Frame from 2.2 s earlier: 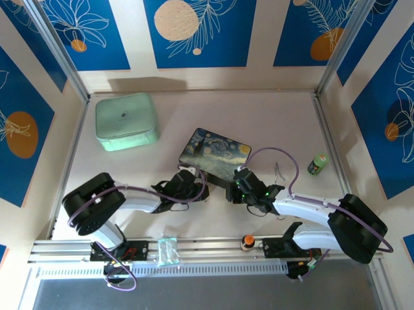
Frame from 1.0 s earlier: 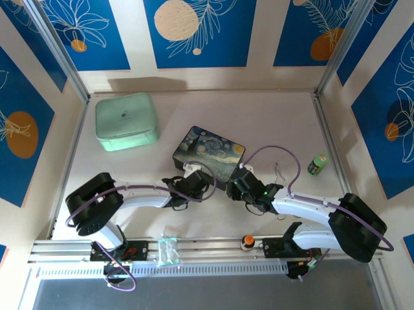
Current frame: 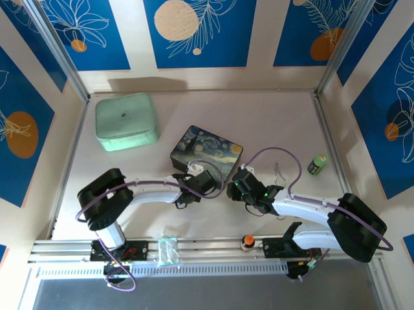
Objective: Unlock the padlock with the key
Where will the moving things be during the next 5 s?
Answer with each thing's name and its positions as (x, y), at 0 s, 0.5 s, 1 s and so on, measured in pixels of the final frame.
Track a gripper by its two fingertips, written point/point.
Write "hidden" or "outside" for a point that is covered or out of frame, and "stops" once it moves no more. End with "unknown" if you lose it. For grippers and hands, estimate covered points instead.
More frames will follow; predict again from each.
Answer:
Starry Night tin box: (206, 157) (206, 157) (206, 158) (206, 160) (205, 161) (202, 163) (200, 163) stops
robot's left gripper: (186, 187)/(191, 188) (186, 187)/(192, 189) (189, 189)/(193, 191) (191, 192)/(196, 194) (191, 192)/(194, 194) (190, 195)/(194, 196) (188, 195)/(193, 197) (192, 192)/(199, 195) (186, 194)/(197, 199) (186, 194)/(191, 197) (188, 195)/(193, 198)

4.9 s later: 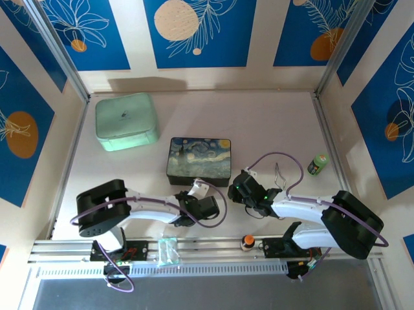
small metal key: hidden hidden hidden (191, 202) hidden hidden (189, 202) (187, 201) (185, 200) (188, 196) (188, 192)
robot's left gripper: (188, 195)/(192, 197) (190, 197)/(199, 201) (178, 182)/(196, 184) (168, 186)/(186, 184) (164, 191)/(181, 187) (163, 192)/(180, 188) (159, 184)/(177, 180) (159, 162)/(179, 160) (160, 159)/(177, 158) (162, 158)/(178, 157) (164, 158)/(179, 156)
robot's right gripper: (233, 189)/(239, 191) (232, 190)/(239, 191) (220, 195)/(233, 194) (194, 196)/(205, 194) (189, 194)/(198, 193) (190, 195)/(196, 194) (193, 194)/(196, 194) (193, 194)/(195, 194) (191, 190)/(192, 190) (195, 187)/(196, 187) (196, 184)/(197, 185)

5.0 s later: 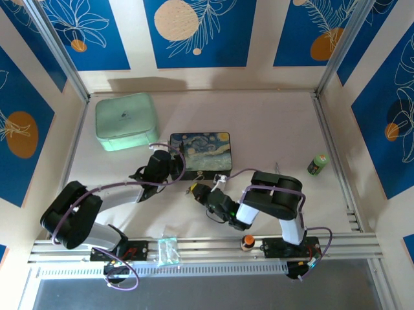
brass padlock: (195, 184) (197, 181) (202, 179) (207, 177) (211, 176) (211, 176) (211, 176) (212, 175) (215, 174) stops
small metal key: (188, 192) (189, 188) (193, 186) (198, 183) (201, 181) (202, 181) (202, 181) (203, 179) (206, 178) stops
robot's left gripper: (164, 158)/(179, 156) (165, 157)/(180, 156) (166, 157)/(180, 156) (166, 157)/(180, 156) (167, 157)/(181, 156) (167, 157)/(181, 156) (167, 157)/(181, 156) (167, 157)/(181, 156) (167, 157)/(181, 156) (166, 156)/(180, 157) (189, 144)/(205, 158)
robot's right gripper: (196, 184)/(197, 185) (198, 181)/(199, 182) (200, 178)/(201, 178) (207, 176)/(207, 176) (211, 177)/(212, 177) (210, 176)/(210, 177) (211, 176)/(211, 177) (211, 174)/(211, 175) (216, 174)/(216, 175) stops

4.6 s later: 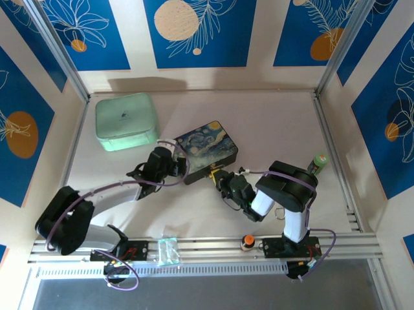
Starry Night tin box: (205, 152) (204, 152) (204, 151) (202, 150) (199, 149) (195, 148) (192, 147) (189, 145) stops
brass padlock: (215, 172) (216, 172) (216, 173) (219, 174) (223, 176) (228, 178) (234, 182) (243, 187) stops
small metal key: (208, 177) (208, 177) (209, 177) (211, 178) (216, 182) (221, 185) (228, 190) (240, 195) (242, 197) stops
robot's left gripper: (165, 155)/(181, 159) (194, 147)/(209, 162) (194, 158)/(201, 170) (196, 160)/(200, 169) (192, 160)/(196, 168) (182, 156)/(191, 171) (168, 156)/(184, 170) (151, 155)/(170, 166) (149, 149)/(170, 158) (124, 154)/(148, 156) (108, 158)/(131, 156)
robot's right gripper: (215, 172)/(216, 173) (215, 171)/(215, 172) (215, 171)/(215, 172) (220, 169)/(220, 169) (225, 170)/(225, 171) (222, 174)/(222, 175) (233, 183)/(236, 185) (243, 187)/(248, 189) (246, 182)/(258, 185) (264, 157)/(288, 159) (280, 151)/(301, 158)

